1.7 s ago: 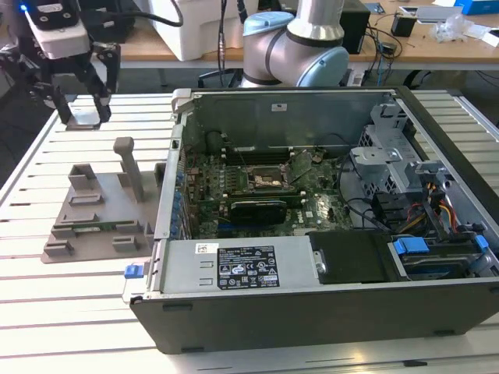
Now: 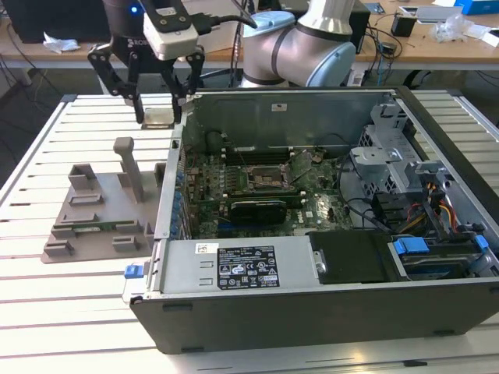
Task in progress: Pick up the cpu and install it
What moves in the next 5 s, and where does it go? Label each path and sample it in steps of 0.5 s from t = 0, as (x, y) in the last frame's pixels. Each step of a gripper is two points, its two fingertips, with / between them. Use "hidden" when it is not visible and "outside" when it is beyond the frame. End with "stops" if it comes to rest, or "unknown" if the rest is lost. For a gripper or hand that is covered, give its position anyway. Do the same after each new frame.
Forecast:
square silver CPU: (158, 118) (173, 118) (188, 118) (203, 118) (220, 120) (231, 126) (232, 128) (234, 130) (237, 132) (241, 134) (245, 137)
gripper: (177, 121)/(146, 121) (191, 121)/(160, 121) (205, 121)/(174, 121) (221, 121)/(191, 121) (236, 123)/(207, 122) (245, 128)/(216, 128) (246, 131)/(218, 131) (251, 131)/(223, 132) (256, 131)/(228, 132) (255, 136)/(228, 137) (259, 139)/(232, 141)

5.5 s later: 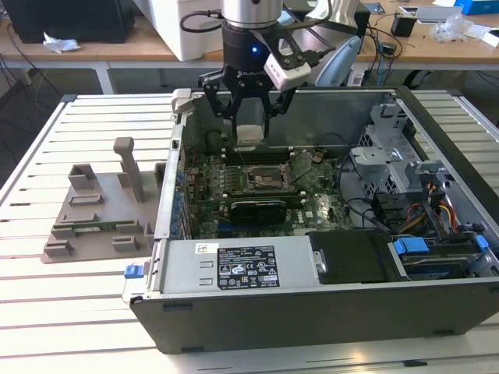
square silver CPU: (250, 135) (253, 133) (254, 133) (254, 133) (255, 134) (261, 138) (266, 141) (270, 145) (271, 149) (273, 153) (273, 153)
gripper: (264, 135)/(237, 136) (266, 133)/(240, 135) (267, 134)/(241, 135) (267, 134)/(241, 136) (266, 135)/(241, 136) (273, 139)/(249, 140) (279, 143)/(254, 144) (281, 146)/(257, 148) (282, 151)/(258, 152) (282, 153)/(259, 154) (285, 154)/(261, 156)

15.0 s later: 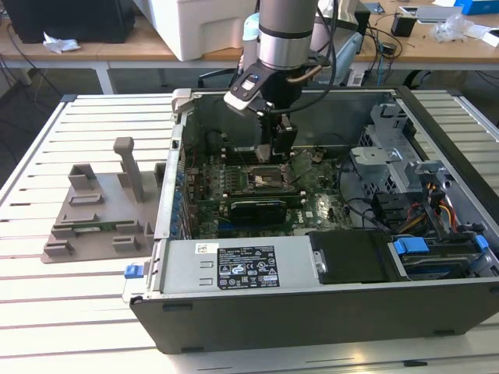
square silver CPU: (269, 153) (269, 153) (269, 154) (269, 155) (268, 156) (268, 157) (268, 159) (268, 160) (267, 161) (267, 166) (267, 170)
gripper: (273, 162)/(267, 147) (273, 162)/(267, 147) (272, 162)/(267, 147) (272, 163)/(267, 148) (272, 165)/(267, 150) (271, 168)/(267, 152) (271, 169)/(267, 154) (271, 171)/(267, 155) (271, 173)/(267, 157) (270, 176)/(266, 161) (269, 180)/(266, 164)

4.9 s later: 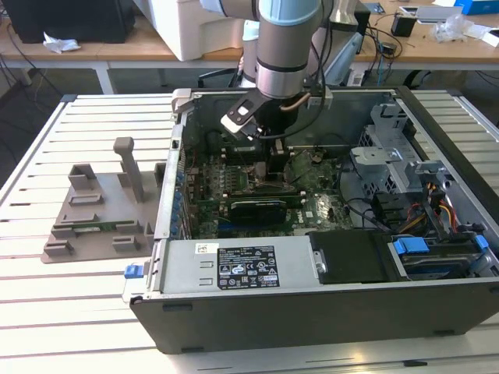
gripper: (269, 180)/(266, 164) (269, 182)/(266, 166) (268, 184)/(266, 169) (268, 186)/(266, 171) (269, 187)/(266, 171) (269, 182)/(266, 164) (267, 174)/(267, 173) (265, 175)/(265, 175) (265, 177)/(265, 177) (271, 177)/(271, 177) (272, 171)/(272, 171)

